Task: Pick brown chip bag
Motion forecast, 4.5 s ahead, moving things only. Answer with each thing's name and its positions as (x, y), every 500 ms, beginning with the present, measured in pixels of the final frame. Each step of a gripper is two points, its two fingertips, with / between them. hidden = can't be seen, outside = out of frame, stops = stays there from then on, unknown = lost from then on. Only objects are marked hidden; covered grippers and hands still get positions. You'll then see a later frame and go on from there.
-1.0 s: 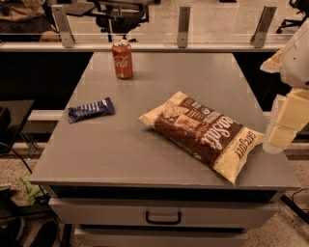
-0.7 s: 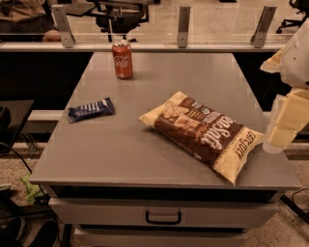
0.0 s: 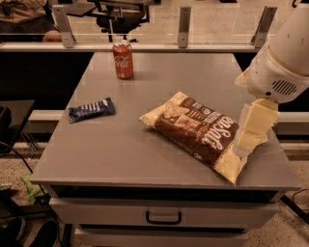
brown chip bag: (202, 134) (202, 134) (202, 134) (202, 133) (202, 132) (201, 124) (199, 116) (196, 105) (191, 89) (187, 76)
robot gripper: (240, 153)/(237, 82) (215, 156)/(219, 95) (196, 156)/(207, 105) (195, 151)/(205, 113) (194, 146)/(203, 122) (195, 134)/(203, 114) (195, 122)/(202, 107) (195, 108)/(200, 97) (192, 92)/(196, 82) (190, 80)/(195, 70)

